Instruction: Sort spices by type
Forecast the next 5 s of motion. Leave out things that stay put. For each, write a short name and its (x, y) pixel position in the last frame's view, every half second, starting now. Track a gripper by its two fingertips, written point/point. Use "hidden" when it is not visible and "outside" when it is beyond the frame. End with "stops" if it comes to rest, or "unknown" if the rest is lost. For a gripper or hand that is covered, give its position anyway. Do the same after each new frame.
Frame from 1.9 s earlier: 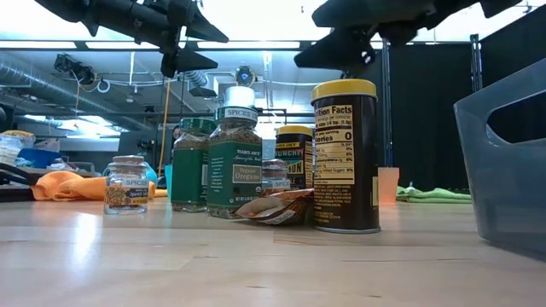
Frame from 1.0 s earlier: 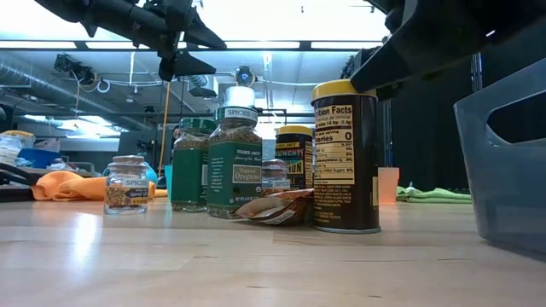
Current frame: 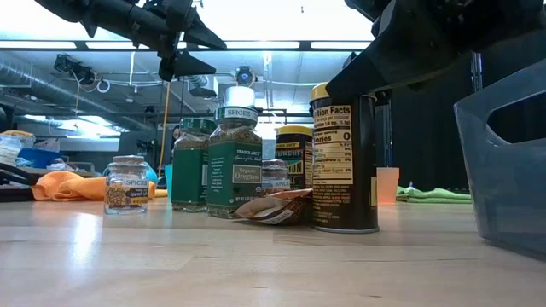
dark spice can with yellow lid: (344, 157) (374, 122) (439, 54) (478, 14) hidden hidden hidden hidden hidden hidden hidden
robot's right gripper: (327, 97)/(312, 114) (302, 44)/(296, 67) outside outside outside outside outside outside outside outside outside

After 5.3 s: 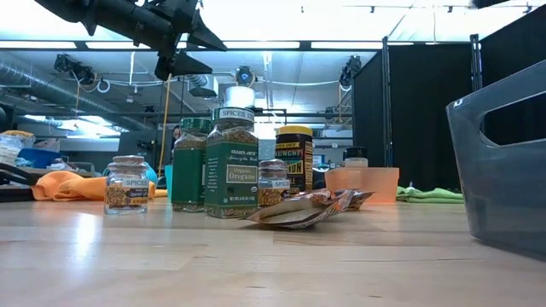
dark spice can with yellow lid: (294, 166) (294, 166) (294, 166) (294, 166) (295, 166) (295, 166) (297, 147) (301, 97) (422, 1) hidden hidden
crumpled foil packet: (344, 200) (344, 200) (344, 200) (344, 200) (344, 200) (344, 200) (347, 200) (357, 200) stops
robot's left gripper: (212, 70)/(226, 49) (212, 72)/(225, 51) (211, 73)/(225, 54) (211, 74)/(224, 54) (211, 74)/(224, 55) (210, 76)/(223, 57) (210, 76)/(223, 58) stops
robot's right gripper: outside/(471, 10) (319, 34)/(335, 43) (276, 59)/(290, 69) (269, 106)/(282, 116) (278, 121)/(290, 128) (279, 136)/(289, 142) (283, 138)/(291, 143) (291, 62)/(297, 77) outside outside outside

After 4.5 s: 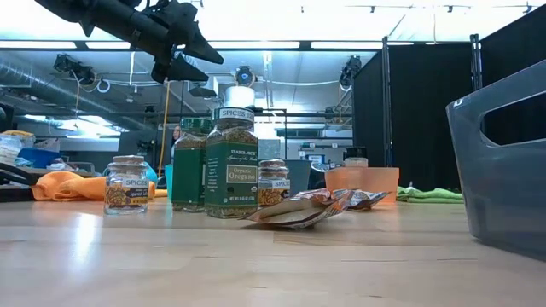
robot's right gripper: outside outside outside outside outside (395, 7)/(398, 23) (249, 39)/(258, 54) (216, 98)/(228, 107) (218, 128)/(231, 135) (223, 148)/(235, 153) (222, 145)/(235, 150)

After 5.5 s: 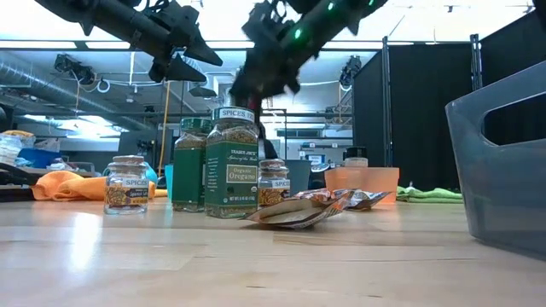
dark spice can with yellow lid: (246, 118) (280, 48) (337, 10) (433, 3) (476, 31) (519, 59) (529, 79) (532, 97) (541, 119) (530, 121) (521, 130)
robot's right gripper: (232, 92)/(243, 101) (270, 20)/(279, 37) outside outside outside/(483, 9) outside/(501, 43) (522, 32)/(505, 79) (542, 23)/(496, 69) outside/(527, 121) outside/(493, 106) (520, 75)/(477, 104)

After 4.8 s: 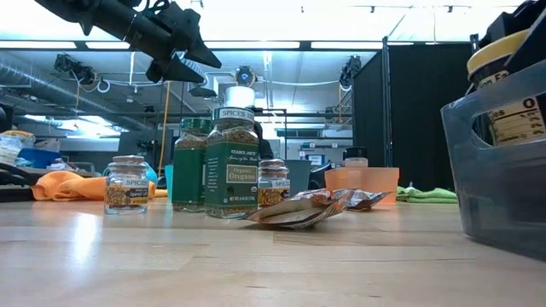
dark spice can with yellow lid: (519, 126) (525, 135) (525, 138) (526, 142) stops
crumpled foil packet: (357, 200) (357, 200) (357, 200) (357, 200) (357, 200) (357, 200) (357, 200) (357, 200) (356, 200) (351, 199) (321, 177)
robot's right gripper: (516, 76)/(475, 103) (535, 72)/(483, 108) (539, 73)/(487, 115) outside/(485, 119) (503, 25)/(457, 78) (385, 56)/(399, 74) (351, 128)/(373, 132) (348, 184)/(372, 181) (332, 199)/(356, 200) (337, 199)/(343, 199) (321, 180)/(322, 180)

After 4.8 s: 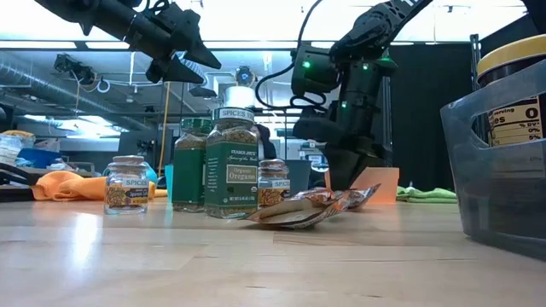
crumpled foil packet: (347, 198) (282, 147) (281, 124) (284, 137) (288, 150) (288, 153) hidden hidden hidden hidden hidden
robot's right gripper: (335, 197)/(336, 197) (289, 140)/(289, 140) (286, 118)/(286, 118) (295, 118)/(295, 118) (292, 147)/(292, 147) (293, 150)/(295, 150) (291, 149)/(298, 151) (272, 104)/(278, 108) (298, 51)/(290, 62) (340, 73)/(303, 85) (344, 138)/(301, 137)

